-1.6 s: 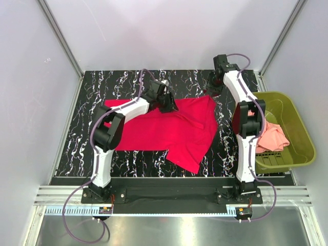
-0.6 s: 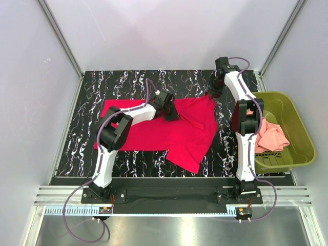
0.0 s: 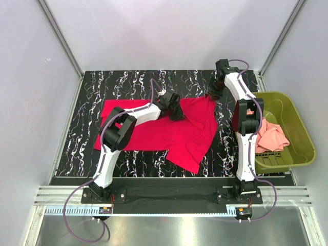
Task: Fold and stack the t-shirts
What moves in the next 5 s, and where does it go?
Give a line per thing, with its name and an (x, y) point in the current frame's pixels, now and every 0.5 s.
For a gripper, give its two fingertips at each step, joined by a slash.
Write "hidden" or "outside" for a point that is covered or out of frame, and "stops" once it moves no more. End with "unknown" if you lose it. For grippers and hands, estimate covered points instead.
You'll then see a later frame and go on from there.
robot's left gripper: (183, 118)/(185, 117) (182, 119)/(185, 118) (181, 119)/(183, 118) (182, 118)/(182, 118) (182, 117)/(182, 117) (178, 122)/(178, 122) (176, 126)/(178, 126) (148, 104)/(156, 102) (121, 107)/(127, 104) (118, 107)/(123, 104) (116, 107)/(121, 104)
robot's right gripper: (205, 98)/(211, 100) (206, 99)/(212, 101) (207, 99)/(212, 101) (206, 97)/(212, 100) (204, 98)/(209, 100) (207, 95)/(207, 95) (207, 93)/(208, 94) (206, 102)/(213, 105) (202, 119)/(208, 121) (202, 121)/(205, 123) (202, 122)/(205, 123)

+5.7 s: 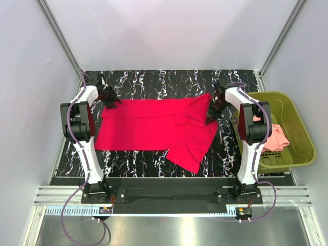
red t-shirt: (162, 128) (163, 130) (164, 130) (164, 128) (164, 122) stops
robot's left gripper: (117, 107)/(122, 103) (117, 107)/(121, 103) (115, 109)/(120, 106) (117, 106)/(120, 102) (113, 104)/(119, 96) (105, 97)/(110, 93) (103, 112)/(108, 108) (104, 111)/(107, 109) (106, 110)/(106, 110) (105, 107)/(105, 107) (105, 104)/(105, 104)
robot's right gripper: (205, 124)/(205, 124) (207, 130)/(209, 131) (205, 97)/(206, 97) (206, 102)/(207, 103) (200, 93)/(207, 96) (205, 97)/(214, 101) (200, 110)/(208, 113) (200, 112)/(208, 115) (201, 119)/(211, 123) (202, 119)/(208, 121) (202, 120)/(207, 122)

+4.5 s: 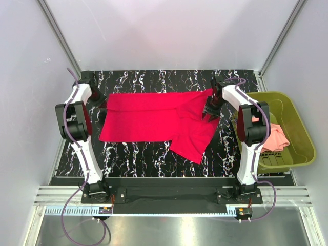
robot's left gripper: (106, 107)/(106, 107) (105, 104)/(105, 104) (105, 103)/(105, 103) (105, 103)/(105, 103) stops
robot's right gripper: (202, 119)/(208, 121) (202, 120)/(207, 122) (203, 122)/(207, 124) (205, 120)/(205, 120) (207, 108)/(207, 108) (204, 113)/(212, 116) (197, 138)/(205, 140) (198, 115)/(206, 119) (205, 114)/(209, 116) (203, 115)/(207, 118) (203, 118)/(208, 120)

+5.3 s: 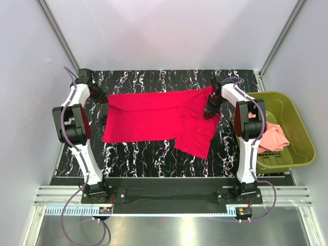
red t-shirt: (165, 119) (165, 119) (165, 117) (165, 114) (165, 111) (164, 110) (165, 114) (165, 117) stops
robot's left gripper: (108, 102)/(108, 102) (108, 102)/(108, 102) (109, 92)/(109, 92) (109, 78)/(109, 78) (105, 77)/(105, 77) (103, 77)/(103, 77) (107, 87)/(107, 87) (108, 97)/(108, 97) (108, 103)/(108, 103) (109, 106)/(109, 106) (105, 101)/(108, 97)
robot's right gripper: (204, 118)/(206, 119) (205, 111)/(205, 111) (213, 78)/(213, 78) (210, 71)/(210, 71) (210, 64)/(210, 64) (210, 64)/(210, 64) (211, 79)/(211, 79) (212, 88)/(212, 88) (214, 96)/(214, 96) (213, 104)/(213, 104) (212, 93)/(218, 96)

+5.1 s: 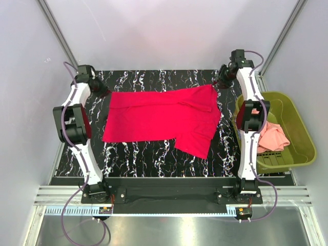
robot's left gripper: (109, 94)/(111, 92) (120, 98)/(121, 97) (118, 93)/(120, 90) (135, 81)/(139, 78) (180, 104)/(180, 103) (185, 103)/(186, 102) (187, 102)/(188, 101) (188, 102)/(190, 101) (189, 104)/(189, 104) (187, 105)/(187, 105) (183, 109)/(183, 109)
robot's right gripper: (211, 84)/(216, 88) (203, 88)/(204, 89) (203, 77)/(204, 79) (206, 79)/(211, 83) (203, 95)/(207, 98) (202, 96)/(206, 98) (203, 96)/(207, 98) (204, 97)/(207, 99) (204, 98)/(207, 100) (204, 102)/(207, 104) (205, 103)/(209, 106)

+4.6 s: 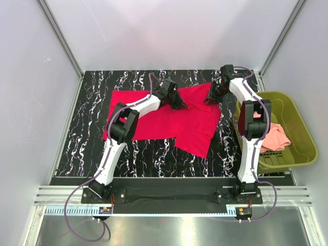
robot's left gripper: (187, 106)/(187, 106) (183, 109)/(183, 109) (183, 108)/(183, 108) (182, 107)/(182, 107) (182, 109)/(182, 109) (182, 109)/(182, 109) (182, 109)/(182, 109) (182, 109)/(182, 109) (182, 109)/(182, 109) (177, 112)/(181, 110) (132, 90)/(134, 88)
robot's right gripper: (204, 102)/(207, 104) (205, 104)/(209, 107) (206, 109)/(212, 112) (206, 110)/(209, 111) (205, 107)/(211, 110) (204, 105)/(210, 108) (205, 106)/(210, 108) (204, 107)/(210, 109) (207, 107)/(207, 107) (206, 107)/(212, 110) (203, 88)/(209, 92)

